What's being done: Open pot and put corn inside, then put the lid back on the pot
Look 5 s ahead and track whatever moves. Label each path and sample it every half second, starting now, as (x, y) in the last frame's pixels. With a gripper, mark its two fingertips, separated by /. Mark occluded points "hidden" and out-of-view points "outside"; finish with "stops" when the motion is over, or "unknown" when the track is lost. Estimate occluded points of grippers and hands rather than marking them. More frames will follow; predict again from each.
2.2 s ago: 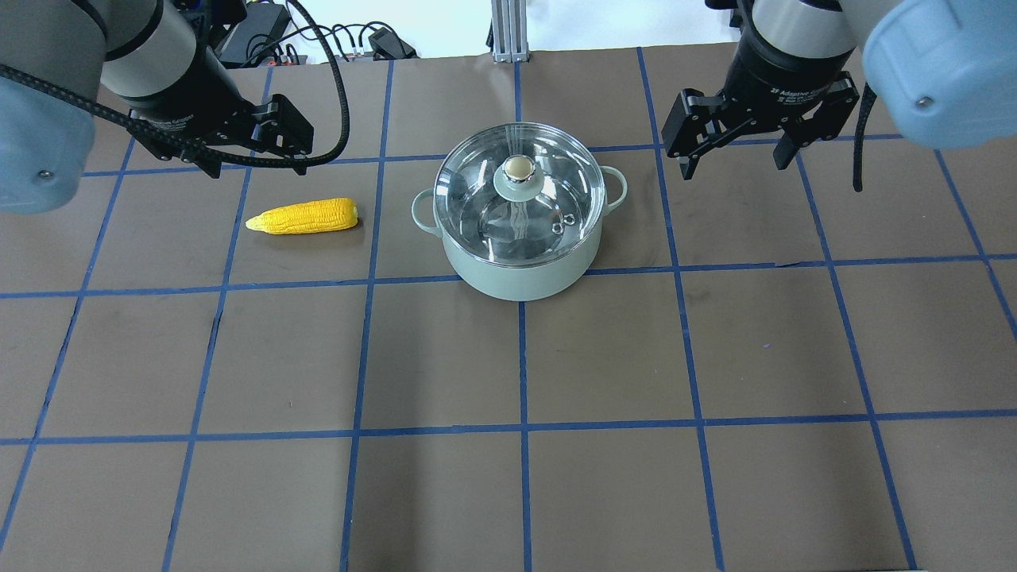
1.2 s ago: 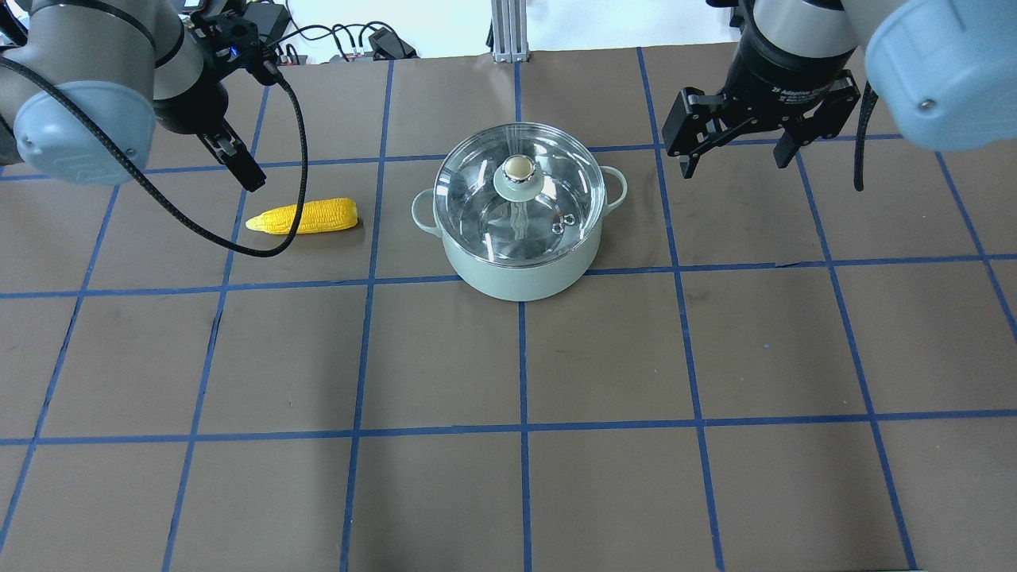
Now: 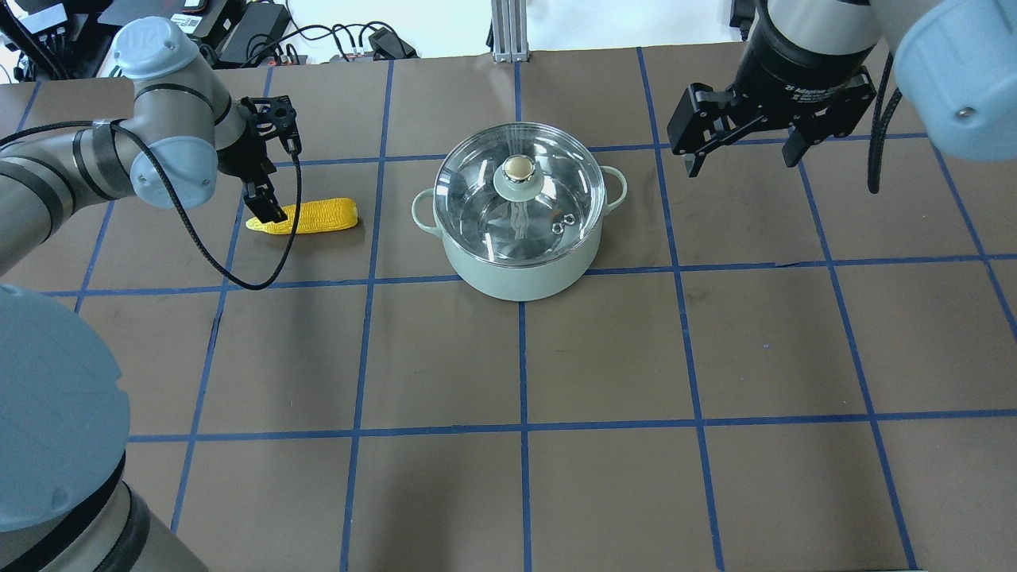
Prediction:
yellow corn cob: (305, 216) (305, 216) (305, 216) (305, 216) (304, 212) (291, 201) (264, 184) (258, 163) (309, 157) (321, 157) (319, 157)
robot's left gripper: (269, 174)/(280, 218) (280, 182)/(289, 225) (285, 189)/(294, 231) (288, 194)/(296, 234) (290, 209)/(294, 227) (280, 199)/(284, 218) (249, 182)/(252, 198) (241, 159)/(244, 178) (297, 152)/(298, 172) stops
robot's right gripper: (694, 169)/(783, 160) (685, 168)/(773, 160) (684, 169)/(772, 162) (684, 170)/(772, 162) (683, 170)/(771, 163) (683, 170)/(771, 163) (683, 170)/(771, 163) (683, 169)/(770, 162) (683, 167)/(770, 160) (673, 160)/(758, 155) (591, 114)/(666, 118)

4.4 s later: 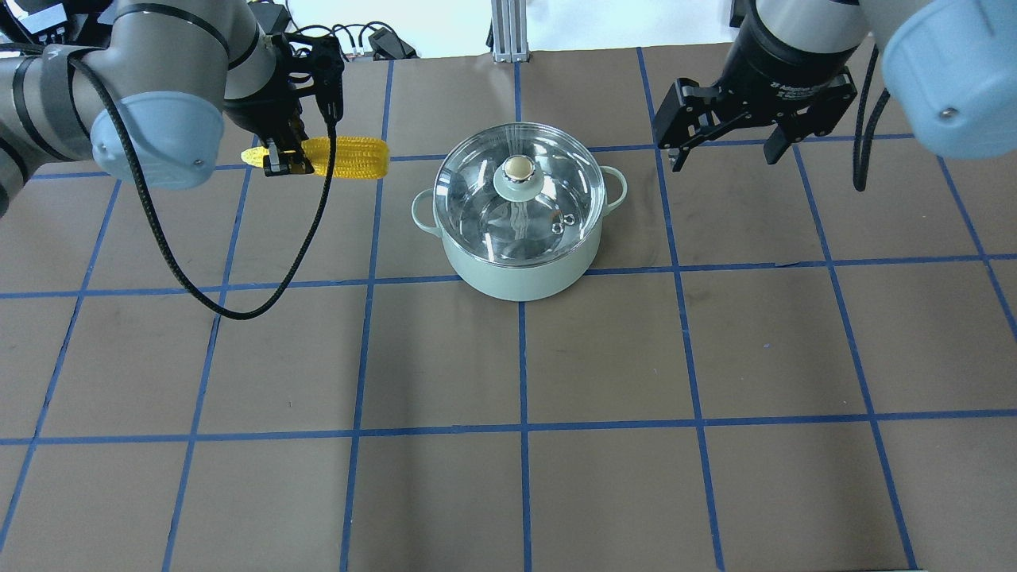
yellow corn cob: (321, 157) (319, 157) (322, 158) (327, 160) (327, 161) (326, 159) (324, 159) (335, 160) (397, 162) (466, 164) (497, 167)
glass pot lid: (520, 194) (520, 194) (520, 194) (520, 194) (520, 194) (520, 194) (525, 178) (597, 158) (654, 170) (707, 186) (714, 193)
robot's left gripper: (305, 150)/(306, 170) (304, 149)/(304, 169) (307, 148)/(306, 169) (312, 151)/(311, 172) (312, 151)/(311, 172) (312, 149)/(311, 170) (311, 148)/(310, 169) (319, 154)/(320, 174) (367, 163)/(370, 183) (447, 161)/(452, 180) (477, 163)/(482, 183)
robot's right gripper: (679, 165)/(766, 159) (607, 116)/(684, 120) (531, 121)/(599, 131) (491, 153)/(555, 162) (497, 167)/(550, 171) (507, 172)/(540, 174) (509, 152)/(543, 153) (565, 126)/(605, 127) (661, 130)/(705, 127) (692, 149)/(737, 145) (695, 156)/(740, 152)

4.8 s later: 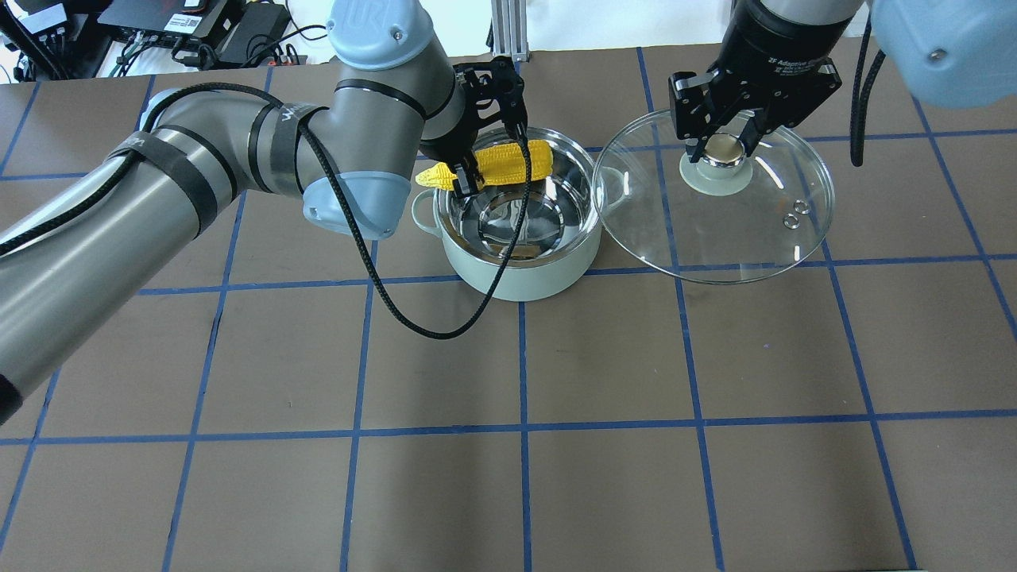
yellow corn cob: (488, 165) (509, 170) (524, 179) (521, 196) (522, 205) stops
glass pot lid: (714, 192) (714, 194) (714, 194) (714, 194) (714, 194) (689, 183) (658, 169) (606, 166) (540, 169) (515, 176) (513, 183)
robot's left gripper: (469, 162)/(474, 182) (492, 168)/(497, 187) (510, 177)/(514, 196) (503, 158)/(516, 204) (490, 138)/(516, 192) (417, 115)/(453, 164) (349, 104)/(398, 140) (333, 129)/(397, 135) (314, 149)/(382, 147) (299, 154)/(369, 153) (299, 155)/(369, 154)
robot's right gripper: (695, 155)/(740, 151) (695, 157)/(740, 152) (695, 157)/(740, 152) (695, 157)/(740, 152) (695, 157)/(740, 152) (695, 156)/(740, 151) (674, 140)/(718, 136) (569, 127)/(608, 125) (511, 133)/(548, 134) (498, 151)/(533, 152) (498, 158)/(532, 159)

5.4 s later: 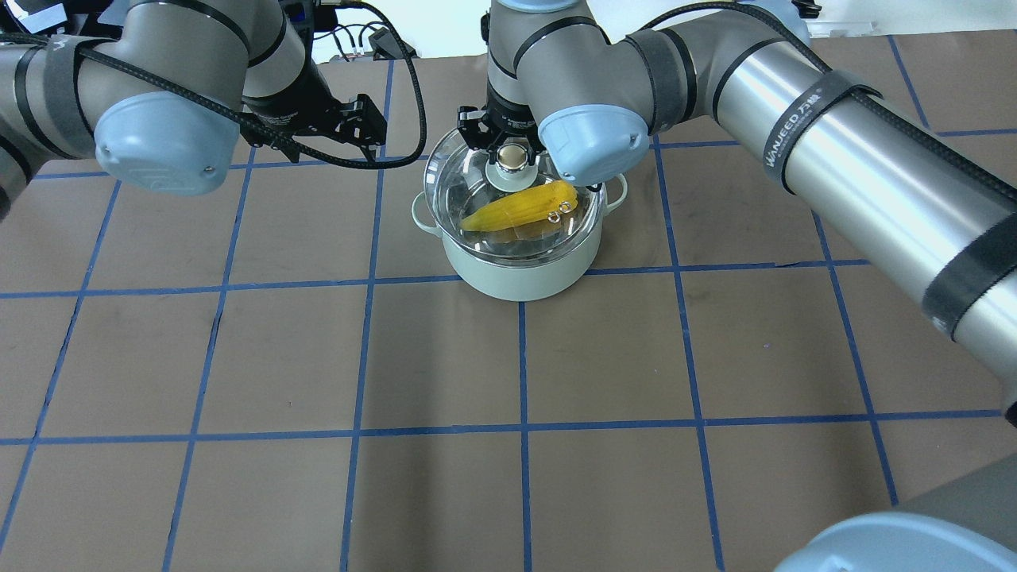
robot's right gripper: (497, 159)/(531, 160) (499, 164)/(533, 164) (503, 171)/(536, 171) (503, 170)/(536, 170) (504, 169)/(537, 169) (508, 170)/(541, 170) (512, 166)/(545, 166) (512, 173)/(545, 173) (498, 169)/(560, 169) (511, 147)/(579, 150) (627, 164)/(709, 162)

